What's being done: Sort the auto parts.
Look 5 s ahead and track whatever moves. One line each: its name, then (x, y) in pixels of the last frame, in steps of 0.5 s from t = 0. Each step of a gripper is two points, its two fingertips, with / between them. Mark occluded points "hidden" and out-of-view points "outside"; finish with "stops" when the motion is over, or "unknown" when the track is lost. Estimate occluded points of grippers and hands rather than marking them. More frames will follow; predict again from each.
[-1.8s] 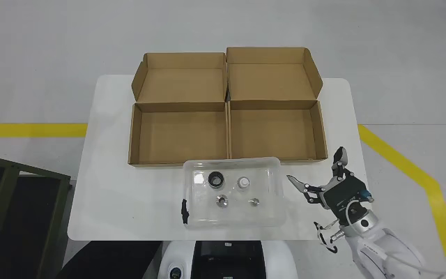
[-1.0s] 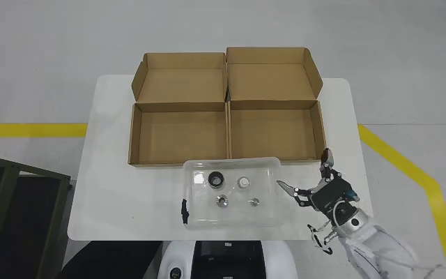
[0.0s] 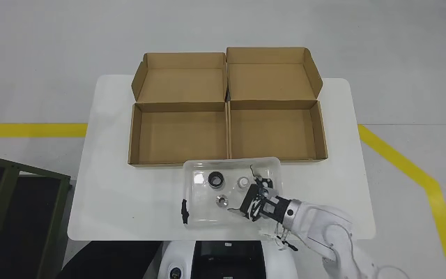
small white bottle: (243, 183) (242, 182) (240, 182) (235, 178) (234, 166) (250, 154) (254, 151) (239, 151) (243, 144) (250, 133) (250, 125)
robot's right gripper: (228, 211)/(250, 167) (231, 206)/(251, 170) (236, 187)/(242, 176) (229, 186)/(236, 173) (229, 171)/(238, 155) (246, 166)/(256, 142) (254, 167)/(266, 139) (230, 159)/(240, 141) (237, 149)/(246, 138) (247, 133)/(256, 125) (244, 126)/(252, 119)

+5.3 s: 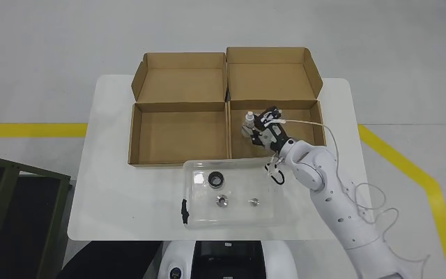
small metal part with beige cap: (254, 202) (254, 202) (254, 202) hidden hidden hidden hidden hidden (233, 182) (223, 164) (225, 147)
robot's right gripper: (243, 126)/(252, 119) (237, 136)/(262, 115) (231, 144)/(262, 107) (227, 198)/(244, 148) (243, 217)/(253, 168) (248, 216)/(252, 180) (251, 213)/(253, 187) (253, 203)/(254, 199) (236, 188)/(237, 184) (220, 165)/(222, 160) (223, 144)/(227, 137)

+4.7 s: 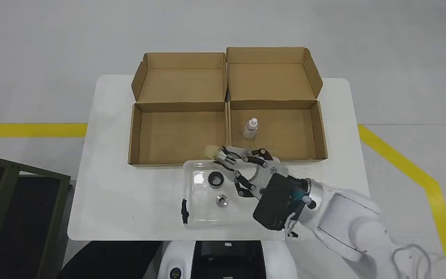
small metal part with beige cap: (219, 155) (229, 142) (232, 134) (234, 136) (251, 140) (269, 138) hidden hidden hidden (265, 137) (265, 137)
robot's right gripper: (218, 156)/(220, 151) (227, 142)/(232, 135) (230, 134)/(235, 127) (229, 138)/(232, 133) (255, 145)/(257, 142) (274, 140)/(277, 137) (270, 135)/(273, 133) (265, 138)/(267, 135) (259, 143)/(270, 128) (252, 146)/(269, 122) (233, 185)/(249, 143)

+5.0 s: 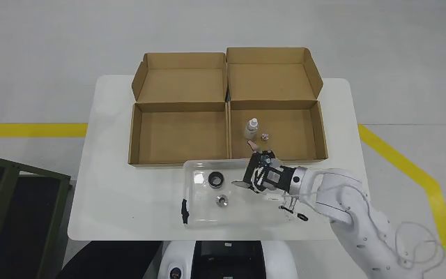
silver metal bushing: (222, 201) (222, 201) (222, 201) hidden hidden hidden (201, 185) (198, 155) (215, 128) (239, 119) (223, 128)
robot's right gripper: (233, 185)/(249, 143) (221, 213)/(231, 168) (225, 214)/(230, 177) (221, 214)/(224, 187) (219, 209)/(220, 193) (213, 207)/(214, 193) (197, 191)/(201, 175) (186, 163)/(194, 143) (203, 133)/(216, 111) (237, 124)/(253, 98) (223, 127)/(236, 106)

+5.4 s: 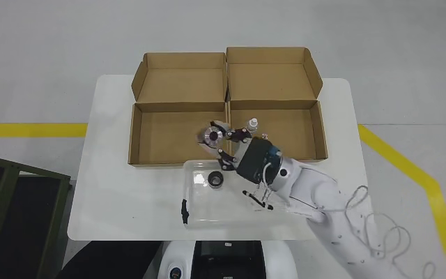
silver metal bushing: (210, 136) (198, 139) (192, 140) hidden hidden hidden hidden hidden hidden (187, 139) (187, 139)
robot's right gripper: (200, 141)/(210, 124) (193, 145)/(200, 130) (182, 147)/(188, 134) (178, 148)/(183, 136) (179, 147)/(183, 135) (179, 143)/(184, 132) (181, 144)/(186, 130) (170, 141)/(177, 121) (164, 164)/(171, 135) (189, 193)/(195, 160) (208, 205)/(215, 171)

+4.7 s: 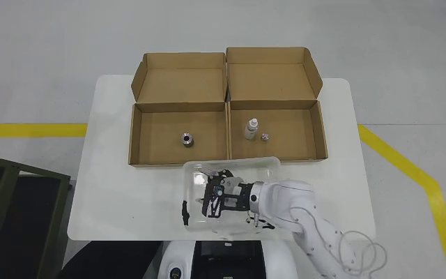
dark hollow metal cylinder: hidden hidden hidden (212, 181) (207, 181) (201, 169) (197, 156) (203, 152) (215, 151) (217, 152) (203, 155)
robot's right gripper: (198, 201)/(204, 168) (211, 205)/(219, 168) (211, 202)/(219, 169) (208, 190)/(213, 172) (203, 192)/(208, 172) (193, 183)/(200, 159) (187, 166)/(199, 133) (194, 170)/(208, 130) (210, 172)/(225, 126) (213, 173)/(228, 127) (191, 170)/(203, 134)

